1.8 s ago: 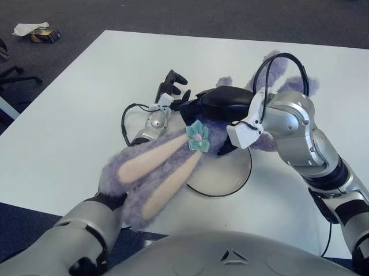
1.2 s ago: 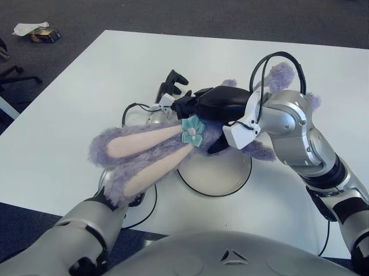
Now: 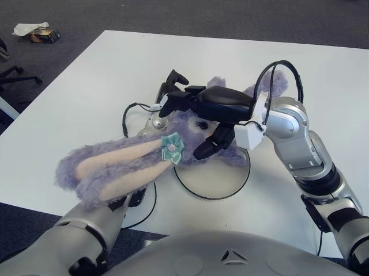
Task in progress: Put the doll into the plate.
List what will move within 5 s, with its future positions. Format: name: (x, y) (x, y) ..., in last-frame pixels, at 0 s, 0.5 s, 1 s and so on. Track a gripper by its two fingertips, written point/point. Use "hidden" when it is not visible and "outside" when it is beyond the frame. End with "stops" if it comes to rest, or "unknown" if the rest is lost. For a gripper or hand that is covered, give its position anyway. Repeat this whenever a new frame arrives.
left gripper: (191, 91)/(189, 83) (192, 92)/(190, 83) (193, 93)/(191, 83) (194, 93)/(192, 83) (194, 94)/(192, 83) (196, 95)/(193, 84) (191, 94)/(189, 83) (181, 91)/(177, 80) (168, 87)/(161, 77) (159, 84)/(150, 75) (155, 82)/(147, 74)
right gripper: (194, 156)/(160, 116) (199, 155)/(164, 115) (204, 154)/(168, 114) (210, 152)/(170, 108) (218, 138)/(176, 89) (218, 136)/(175, 85) (218, 137)/(174, 86) (218, 139)/(174, 87) (218, 141)/(174, 88) (220, 138)/(177, 84) (225, 128)/(187, 74)

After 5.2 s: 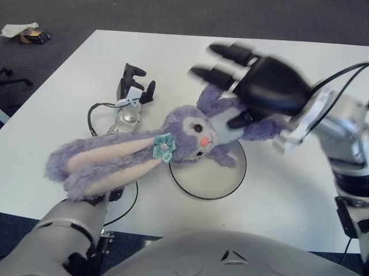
purple plush rabbit doll: (180, 135) (179, 135) (178, 135) (177, 135) (178, 134) (179, 133) (182, 134) (184, 134) (185, 133) (186, 136) (189, 141)
left gripper: (153, 81)/(146, 74) (140, 77)/(133, 69) (126, 72)/(120, 65) (114, 66)/(109, 58) (107, 52)/(104, 46) (100, 39)/(98, 33) (108, 30)/(111, 26) (113, 20)/(119, 17) (112, 8)/(119, 6) (112, 1)/(117, 0) (117, 4)/(123, 1)
right gripper: (227, 125)/(190, 70) (264, 111)/(246, 65) (301, 96)/(301, 61) (330, 87)/(344, 59) (322, 95)/(336, 70) (315, 104)/(329, 81) (323, 92)/(330, 75) (328, 85)/(331, 71) (328, 87)/(328, 73) (326, 90)/(324, 79) (324, 94)/(321, 85)

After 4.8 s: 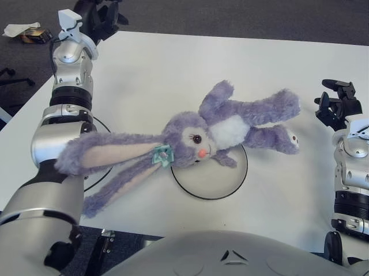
purple plush rabbit doll: (189, 140) (190, 141) (191, 142) (192, 145) (193, 147) (193, 147) (196, 149) (199, 150) (202, 151) (204, 153) (207, 154)
left gripper: (115, 2)/(122, 0) (120, 6)/(126, 3) (124, 10)/(130, 5) outside outside outside outside (167, 49)/(176, 49) (168, 58)/(176, 57) (169, 68)/(176, 66) (170, 78)/(176, 76)
right gripper: (325, 92)/(322, 82) (324, 96)/(319, 88) (322, 101)/(316, 94) (321, 103)/(313, 96) (319, 103)/(311, 98) (319, 103)/(311, 97) (316, 102)/(309, 96) (313, 101)/(307, 96) (308, 102)/(303, 97) (301, 103)/(299, 99) (295, 103)/(294, 100)

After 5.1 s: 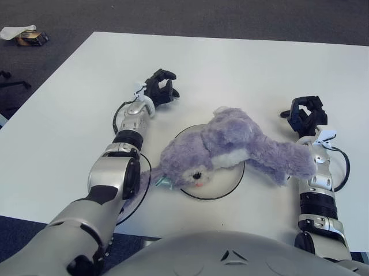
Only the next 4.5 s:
purple plush rabbit doll: (208, 155) (208, 155) (209, 155) (209, 156) (209, 158) (210, 161) (211, 165) stops
left gripper: (170, 81)/(176, 78) (170, 82)/(175, 79) (169, 84)/(174, 80) (169, 86)/(174, 81) (168, 87)/(173, 82) (166, 88)/(172, 84) (164, 89)/(170, 85) stops
right gripper: (294, 103)/(293, 101) (296, 103)/(293, 101) (297, 103)/(293, 101) (295, 103)/(292, 101) (292, 104)/(289, 102) (287, 106)/(284, 103) (282, 107)/(280, 105) (278, 108)/(276, 105) stops

